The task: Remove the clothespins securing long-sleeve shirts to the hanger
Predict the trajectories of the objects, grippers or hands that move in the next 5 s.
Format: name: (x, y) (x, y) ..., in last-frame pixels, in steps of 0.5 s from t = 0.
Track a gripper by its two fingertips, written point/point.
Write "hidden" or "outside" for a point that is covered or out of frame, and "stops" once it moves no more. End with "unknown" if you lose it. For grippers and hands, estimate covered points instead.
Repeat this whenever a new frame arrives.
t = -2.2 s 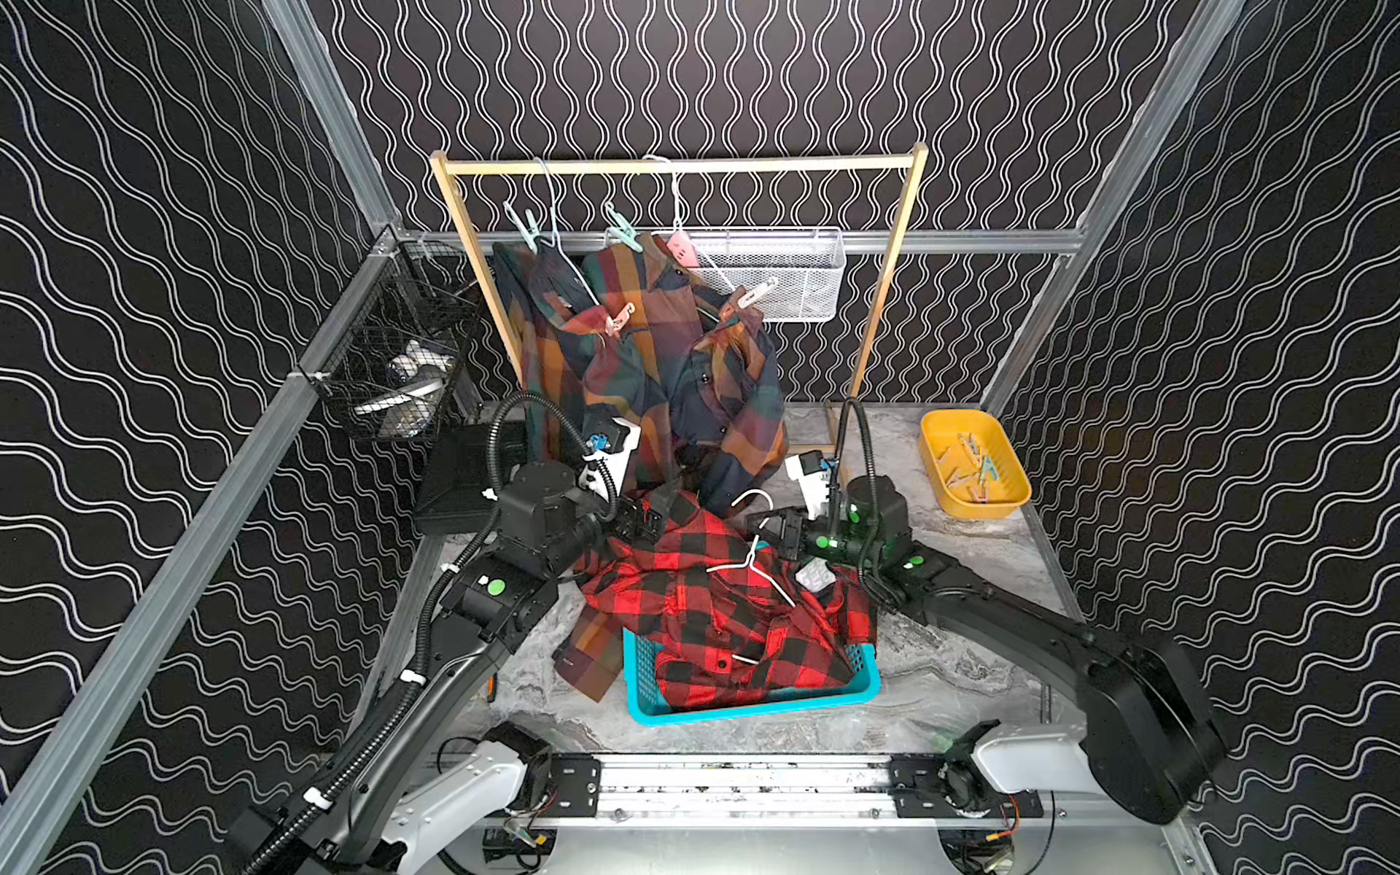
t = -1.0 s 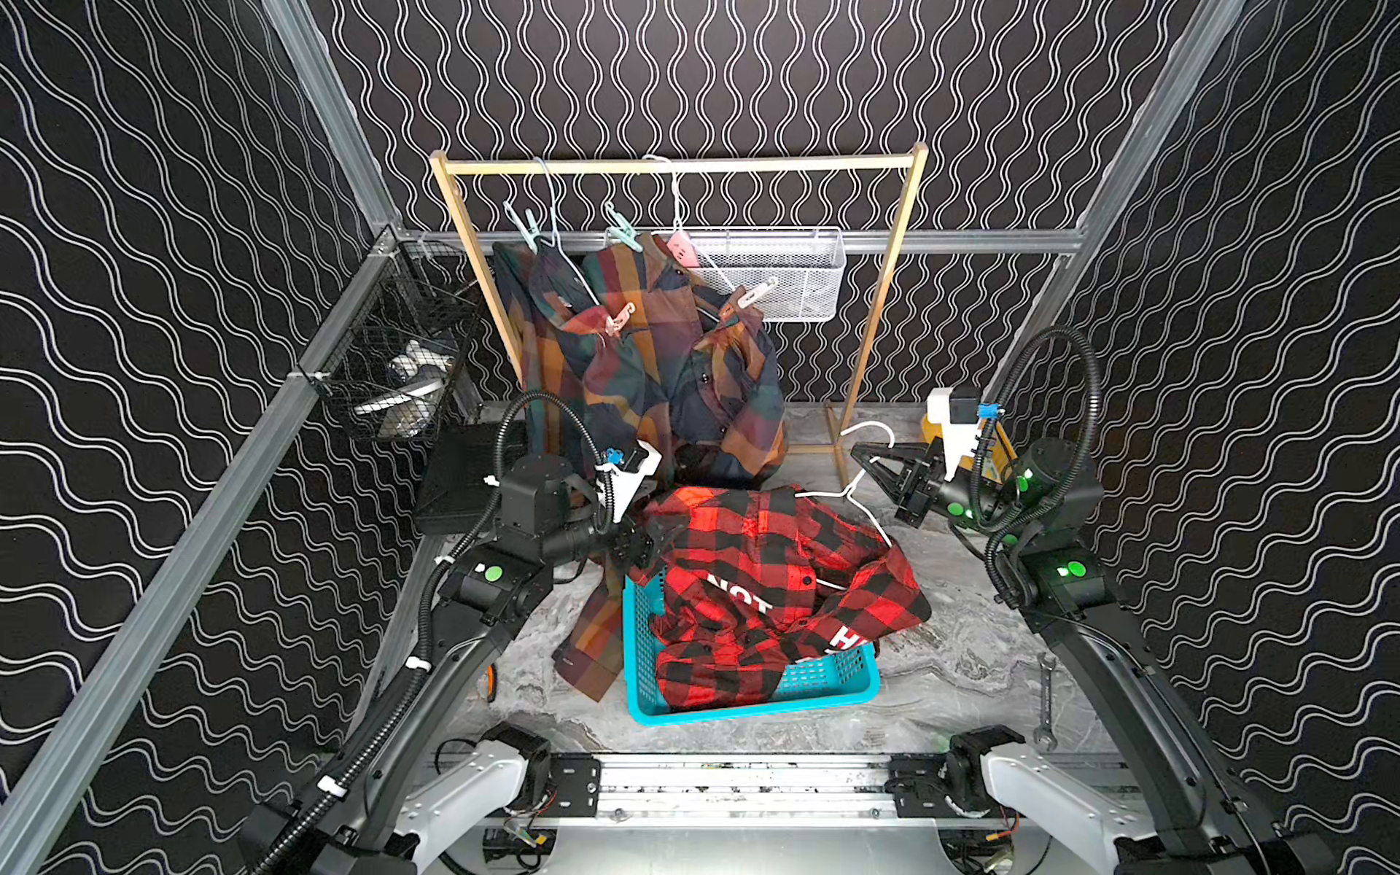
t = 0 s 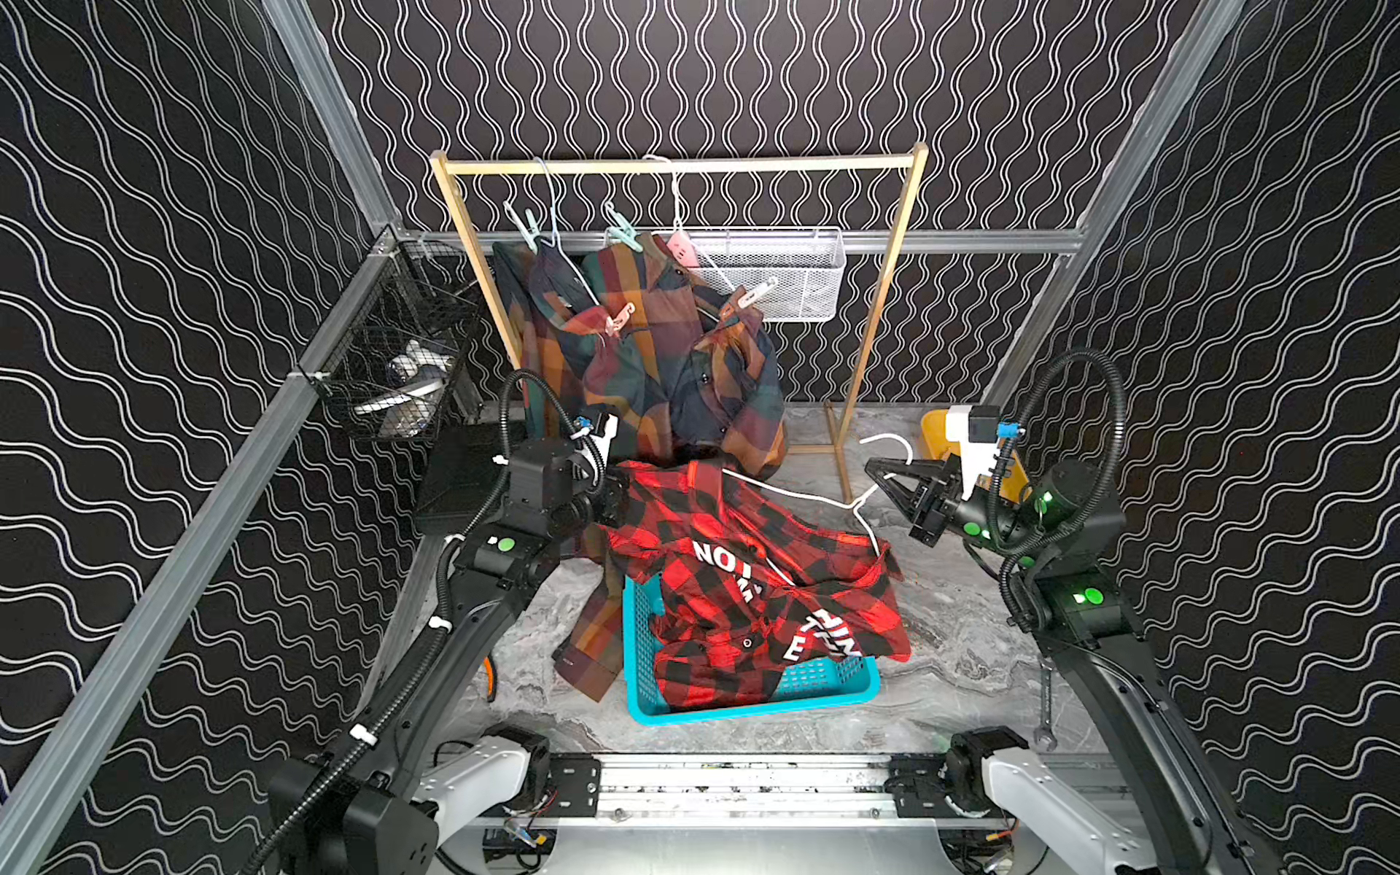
red and black plaid shirt: (748, 584) (755, 599) (757, 604) (757, 606) (757, 609) (755, 610) (752, 610) (747, 609) (742, 605) (736, 604) (726, 602)
white wire hanger: (818, 518) (801, 516) (783, 532) (776, 538) (769, 544) (759, 547) (748, 547) (735, 518) (718, 467) (713, 433) (710, 422)
robot's left gripper: (623, 470)/(625, 471) (636, 516)/(639, 517) (655, 483)/(698, 520) (699, 495)/(717, 535) (721, 518)/(728, 558) (725, 524)/(734, 566) (730, 547)/(731, 551) (711, 527)/(712, 530) (675, 484)/(678, 487) (672, 449)/(674, 452) (669, 445)/(672, 448)
robot's right gripper: (870, 463)/(870, 462) (864, 461)/(865, 460) (841, 470)/(842, 469) (829, 480)/(829, 478) (814, 472)/(814, 470) (793, 472)/(793, 471) (780, 481)/(780, 479) (792, 526)/(800, 514) (852, 545)/(877, 546) (851, 602)/(875, 613) (826, 562)/(827, 562)

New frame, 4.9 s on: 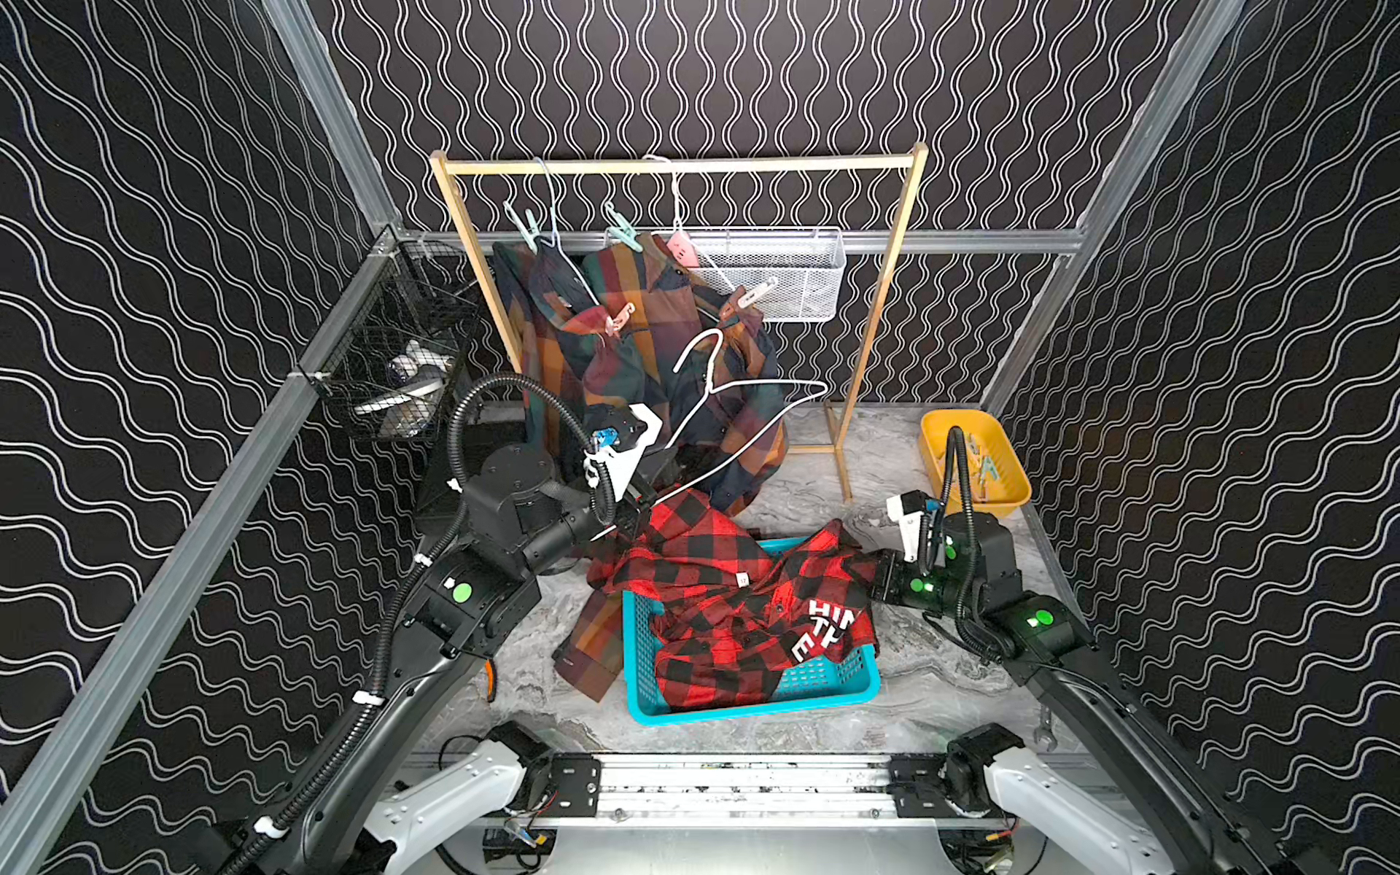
white wire hanger: (713, 424) (699, 413) (700, 416) (704, 420) (710, 420) (713, 422) (710, 420) (691, 412) (704, 432) (717, 453) (720, 457)
robot's left gripper: (673, 447)/(676, 450) (656, 440)/(660, 443) (662, 448)/(665, 450) (667, 446)/(670, 448) (673, 445)/(675, 447) (675, 446)/(678, 448) (673, 445)/(676, 447) (651, 430)/(654, 432) (670, 441)/(672, 444) (674, 455)/(675, 458) (677, 460)/(678, 463)
robot's right gripper: (843, 564)/(844, 564) (757, 628)/(758, 628) (819, 583)/(850, 584) (879, 567)/(901, 593) (857, 581)/(872, 609) (858, 582)/(859, 584) (874, 530)/(875, 531) (766, 619)/(778, 618) (838, 528)/(862, 515) (845, 463)/(871, 433) (825, 461)/(839, 423)

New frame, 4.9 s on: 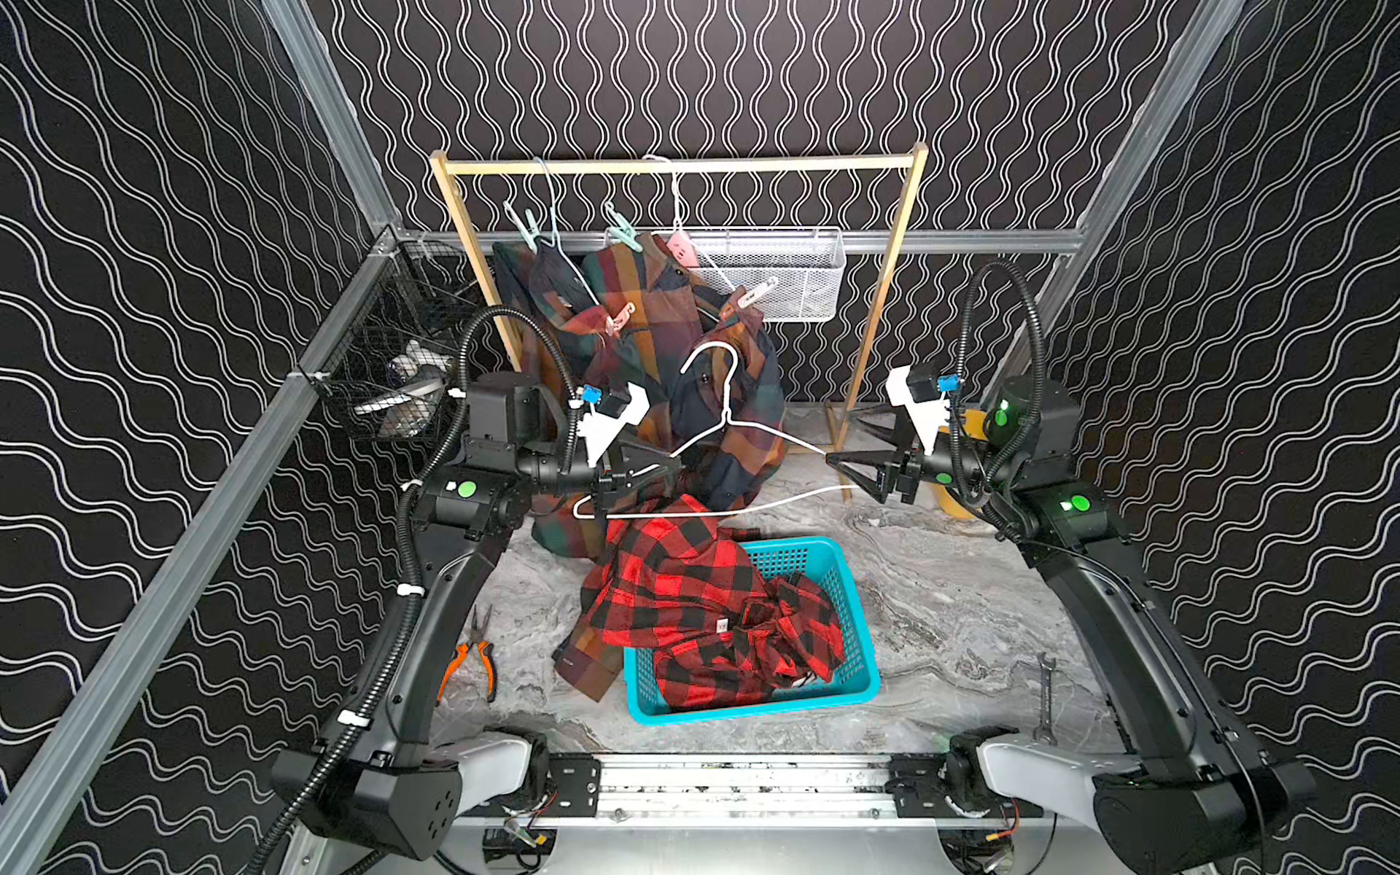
white wire hanger: (720, 457) (722, 457) (746, 446) (847, 405) (926, 362) (919, 313) (910, 271) (888, 249) (879, 249) (882, 256) (886, 262)
robot's left gripper: (677, 461)/(678, 463) (679, 460)/(679, 463) (665, 428)/(683, 475) (592, 374)/(648, 418) (557, 369)/(622, 400) (547, 392)/(613, 417) (548, 397)/(614, 422) stops
robot's right gripper: (828, 456)/(845, 418) (810, 464)/(815, 447) (829, 468)/(829, 466) (935, 454)/(936, 453) (981, 442)/(983, 441) (964, 364)/(966, 364) (951, 321)/(954, 321) (932, 302)/(934, 301) (913, 306)/(915, 305) (945, 316)/(947, 315) (963, 317)/(966, 317)

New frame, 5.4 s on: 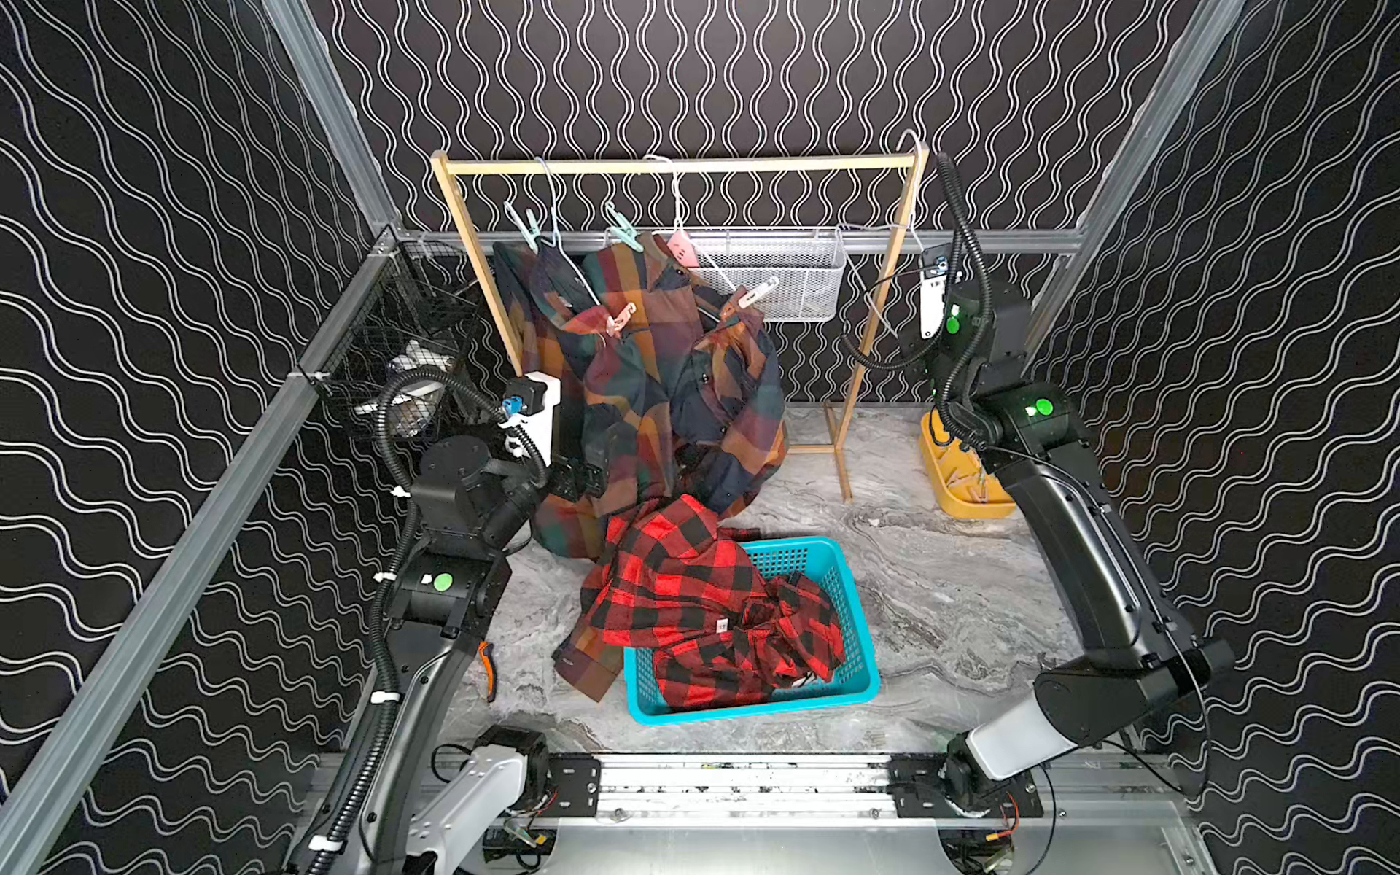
robot's left gripper: (554, 402)/(618, 427) (555, 403)/(619, 428) (555, 404)/(619, 429) (556, 406)/(620, 431) (556, 406)/(619, 431) (556, 407)/(619, 432) (555, 407)/(619, 433) (552, 408)/(616, 432) (543, 452)/(598, 460) (576, 563)/(619, 554) (617, 574)/(619, 574)
robot's right gripper: (936, 316)/(938, 316) (924, 307)/(926, 306) (916, 310)/(918, 309) (933, 321)/(935, 321) (945, 309)/(947, 309) (936, 301)/(938, 301) (917, 320)/(931, 317) (907, 337)/(946, 331) (893, 390)/(949, 389) (874, 458)/(922, 456) (863, 473)/(906, 470)

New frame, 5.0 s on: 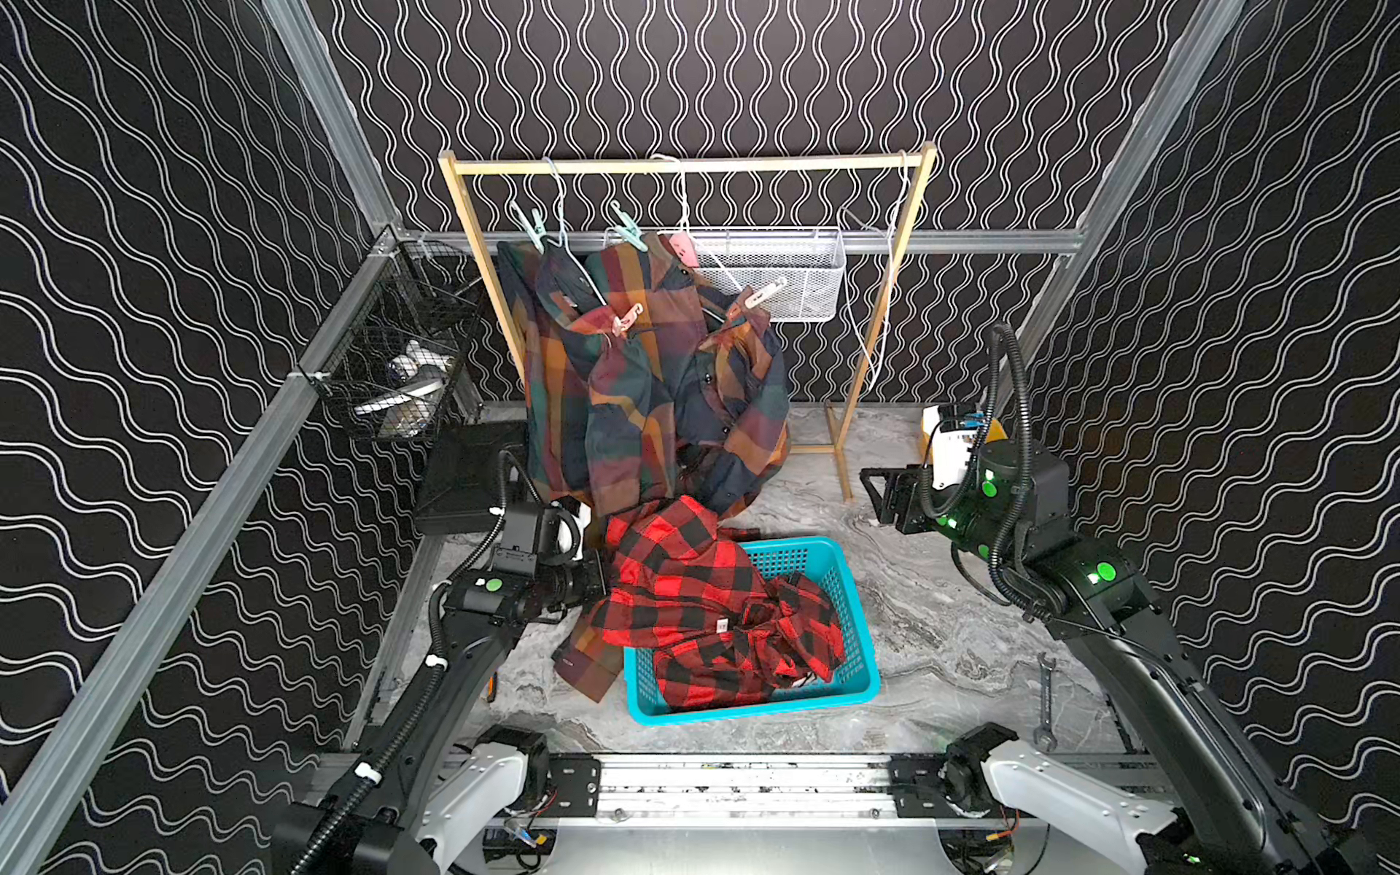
red and black plaid shirt: (707, 608) (728, 613) stops
multicolour plaid shirt: (691, 376) (691, 376) (691, 376) (691, 376) (691, 376) (698, 375) (713, 372) (740, 384) (779, 393) (805, 397) (809, 401)
white wire hanger: (682, 256) (682, 256) (682, 256) (682, 256) (682, 256) (689, 250) (707, 236) (739, 253) (785, 260) (814, 262) (814, 265)
mint green clothespin: (628, 227) (628, 227) (628, 227) (628, 227) (628, 227) (632, 224) (643, 217) (679, 229) (720, 235) (740, 238) (735, 243)
pale pink clothespin: (766, 293) (766, 293) (766, 293) (766, 293) (766, 293) (771, 285) (790, 265) (823, 285) (882, 298) (924, 307) (937, 315)
dark plaid long-sleeve shirt: (577, 427) (577, 427) (577, 427) (577, 427) (577, 427) (580, 427) (586, 427) (597, 431) (608, 436) stops
robot's left gripper: (617, 574)/(619, 574) (691, 572)/(693, 572) (728, 656)/(741, 662) (706, 548)/(762, 585) (604, 448)/(677, 480) (586, 424)/(655, 447) (589, 418)/(655, 436) (614, 405)/(675, 422) (645, 386)/(702, 404) (679, 378)/(728, 395) (676, 372)/(726, 388)
robot's right gripper: (863, 473)/(906, 470) (868, 467)/(911, 464) (871, 457)/(914, 453) (794, 382)/(831, 372) (757, 338)/(786, 329) (750, 331)/(752, 330) (777, 313)/(779, 313) (804, 334)/(806, 334) (868, 350)/(869, 350) (896, 364)/(898, 364) (909, 370)/(910, 369)

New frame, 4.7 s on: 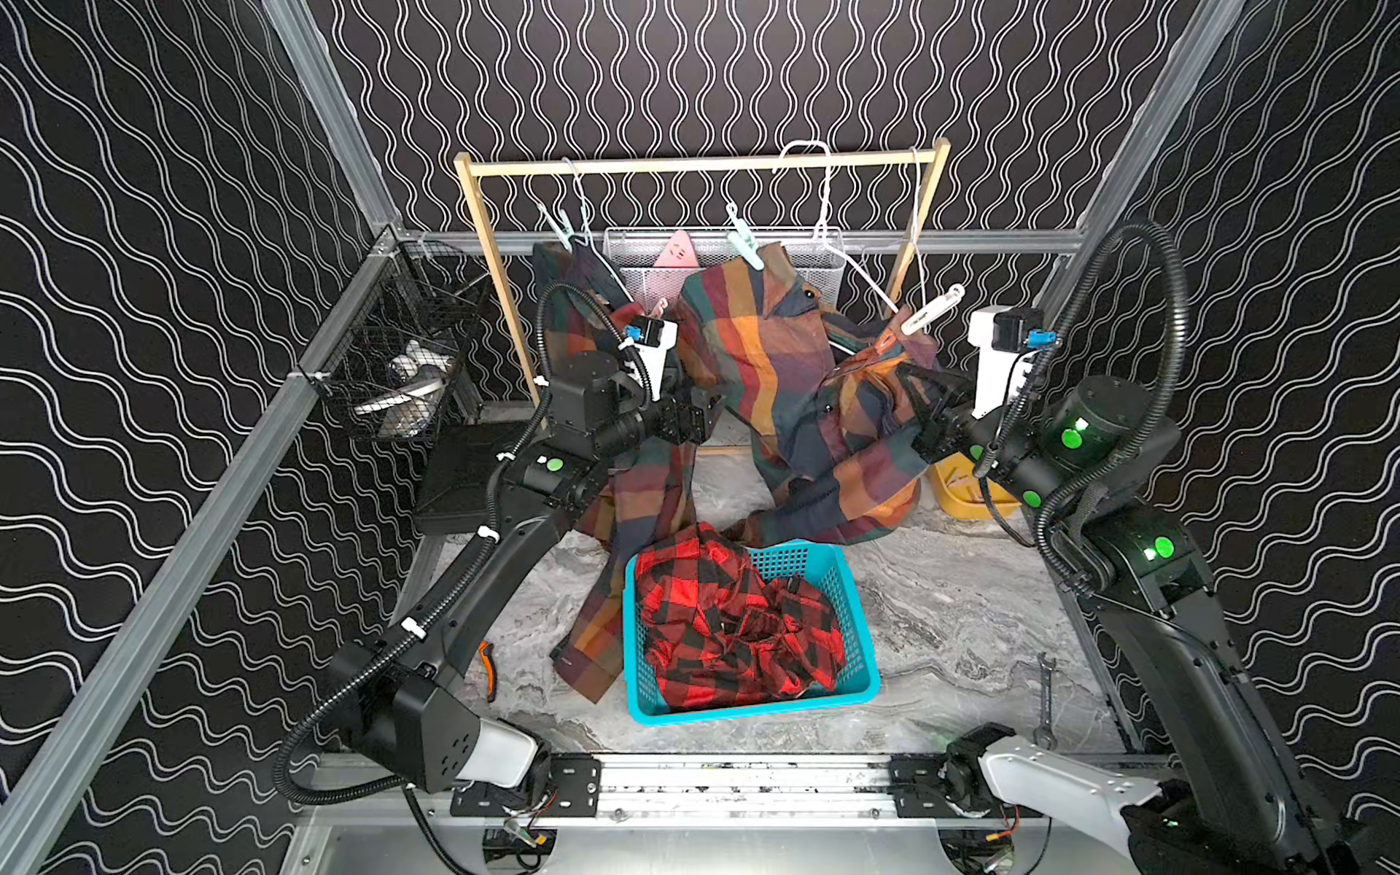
multicolour plaid shirt: (809, 398) (809, 403) (804, 401) (797, 397) (799, 400) (797, 403) (789, 399) (783, 386) (776, 373) (770, 370) (765, 382)
white wire hanger: (818, 262) (812, 267) (805, 262) (799, 255) (801, 260) (798, 263) (787, 255) (779, 231) (772, 207) (758, 188) (730, 181)
mint green clothespin: (742, 238) (731, 246) (721, 241) (715, 231) (726, 240) (726, 248) (708, 242) (690, 218) (672, 194) (647, 185) (607, 208)
pale pink clothespin: (932, 311) (940, 318) (938, 316) (930, 307) (923, 303) (913, 299) (909, 290) (919, 271) (928, 252) (944, 230) (967, 204)
robot's left gripper: (679, 373)/(728, 390) (673, 374)/(724, 391) (692, 375)/(718, 384) (706, 365)/(710, 366) (645, 396)/(668, 401) (578, 392)/(647, 412) (689, 417)/(733, 441) (724, 415)/(747, 425) (748, 379)/(751, 380) (767, 336)/(769, 338) (827, 351)/(829, 353)
robot's right gripper: (900, 367)/(902, 366) (904, 378)/(906, 377) (899, 375)/(900, 374) (886, 368)/(888, 367) (894, 360)/(896, 360) (886, 357)/(888, 356) (885, 348)/(886, 348) (880, 355)/(881, 354) (880, 333)/(881, 333) (903, 300)/(904, 298) (920, 267)/(922, 266)

